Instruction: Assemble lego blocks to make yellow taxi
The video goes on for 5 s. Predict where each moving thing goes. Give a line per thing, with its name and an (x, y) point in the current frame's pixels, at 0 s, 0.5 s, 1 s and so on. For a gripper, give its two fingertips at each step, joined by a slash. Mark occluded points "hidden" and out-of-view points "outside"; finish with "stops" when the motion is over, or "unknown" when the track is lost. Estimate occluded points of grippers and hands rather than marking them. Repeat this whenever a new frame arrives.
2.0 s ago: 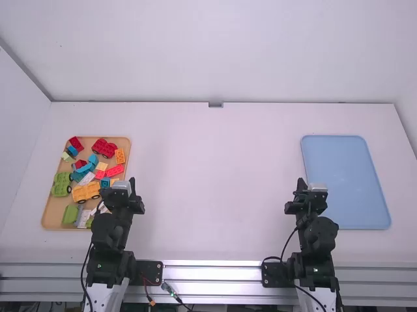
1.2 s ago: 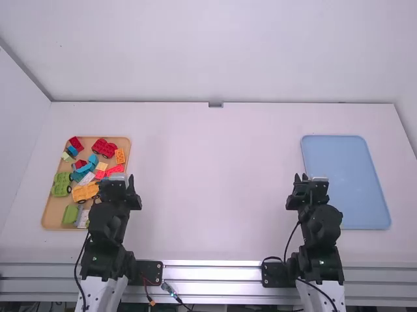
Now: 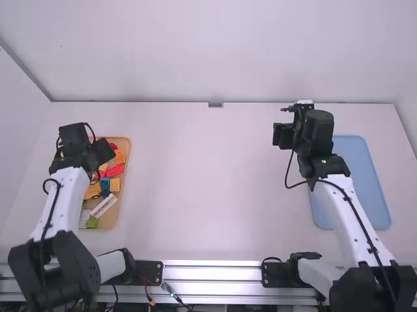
yellow wheeled lego car base: (86, 192) (86, 192) (86, 192) (86, 192) (86, 192) (86, 192) hidden hidden (117, 165) (179, 177) (214, 189)
robot's left gripper: (86, 161)/(107, 148) (92, 171)/(110, 151) (79, 189)/(91, 166) (88, 200)/(89, 177) (90, 199)/(92, 177) (93, 199)/(94, 183) (94, 201)/(94, 189) (91, 193)/(93, 180) (122, 148)/(135, 141) (201, 160)/(208, 171) (205, 181)/(207, 195)
robot's right gripper: (274, 124)/(299, 122) (265, 113)/(294, 110) (253, 113)/(281, 107) (253, 113)/(281, 107) (253, 113)/(281, 107) (253, 113)/(281, 107) (254, 115)/(281, 108) (254, 115)/(282, 108) (254, 116)/(282, 109) (254, 120)/(281, 113) (254, 122)/(281, 115)

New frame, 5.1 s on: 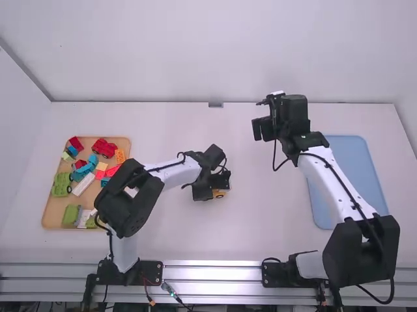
robot's left gripper: (203, 185)/(205, 198) (204, 172)/(207, 196) (172, 132)/(189, 150) (96, 140)/(121, 128) (94, 162)/(107, 149) (99, 171)/(108, 158) (100, 171)/(107, 161) (98, 170)/(106, 160) (101, 172)/(106, 165) (101, 172)/(105, 167) (114, 161)/(118, 156)

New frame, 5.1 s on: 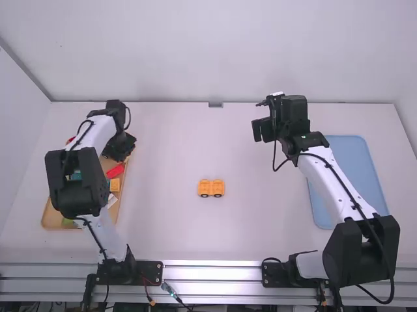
robot's left gripper: (122, 160)/(127, 155) (169, 174)/(172, 168) (176, 187)/(177, 181) (180, 190)/(181, 184) (181, 187)/(182, 180) (181, 193)/(183, 181) (172, 188)/(178, 175) (171, 138)/(196, 143) (158, 123)/(173, 143) (172, 151)/(174, 176) (176, 171)/(177, 192)

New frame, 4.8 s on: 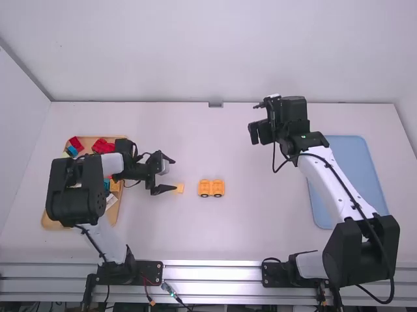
pale yellow lego brick: (179, 188) (179, 188) (179, 188) (183, 190) (185, 184) (187, 182) (188, 179) (190, 177) (197, 181) (202, 182) (204, 180)
robot's left gripper: (175, 163)/(177, 187) (176, 174)/(177, 193) (177, 181)/(178, 195) (184, 189)/(184, 195) (186, 182)/(185, 189) (188, 175)/(187, 182) (190, 176)/(190, 182) (192, 174)/(192, 181) (199, 177)/(198, 184) (202, 176)/(202, 182) (207, 178)/(207, 185)
robot's right gripper: (249, 127)/(275, 119) (249, 127)/(275, 119) (249, 127)/(275, 118) (249, 128)/(275, 120) (240, 145)/(259, 126) (226, 185)/(232, 158) (213, 196)/(214, 172) (214, 197)/(216, 173) (212, 196)/(214, 172) (212, 196)/(214, 172) (212, 191)/(214, 176)

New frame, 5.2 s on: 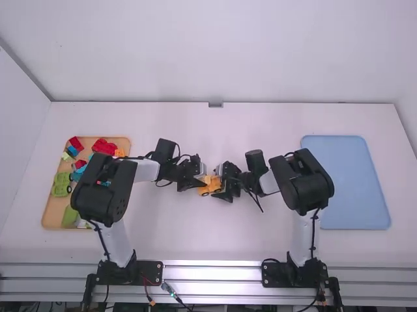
yellow wheeled lego car base: (210, 185) (210, 185) (210, 185) (209, 182) (208, 179) (210, 173) (210, 175) (209, 176) (209, 178) (211, 182) (212, 183)
pale yellow lego brick: (205, 180) (205, 177) (203, 175) (202, 176) (201, 177) (205, 172) (205, 173) (205, 173) (204, 176) (204, 180) (206, 180)
robot's left gripper: (206, 177)/(206, 184) (205, 175)/(206, 181) (202, 172)/(203, 178) (199, 177)/(200, 184) (200, 174)/(202, 181) (204, 167)/(205, 174) (205, 170)/(206, 176) (205, 170)/(206, 176) (205, 173)/(205, 179) (204, 178)/(204, 184) (207, 177)/(207, 184)
robot's right gripper: (212, 194)/(214, 171) (218, 192)/(217, 169) (214, 194)/(209, 172) (212, 191)/(208, 177) (210, 185)/(209, 171) (211, 180)/(212, 166) (211, 184)/(213, 170) (210, 185)/(212, 171) (210, 188)/(211, 175) (213, 191)/(211, 178) (216, 192)/(214, 178)

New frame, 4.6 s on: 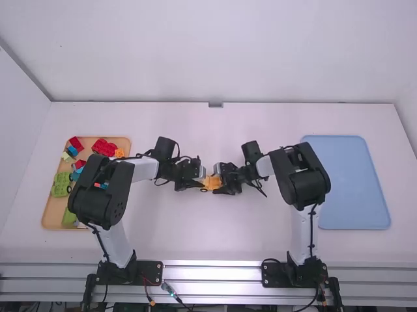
robot's left gripper: (204, 178)/(204, 184) (207, 177)/(207, 183) (207, 177)/(207, 183) (207, 174)/(207, 185) (208, 177)/(208, 183) (212, 173)/(212, 180) (210, 174)/(210, 180) stops

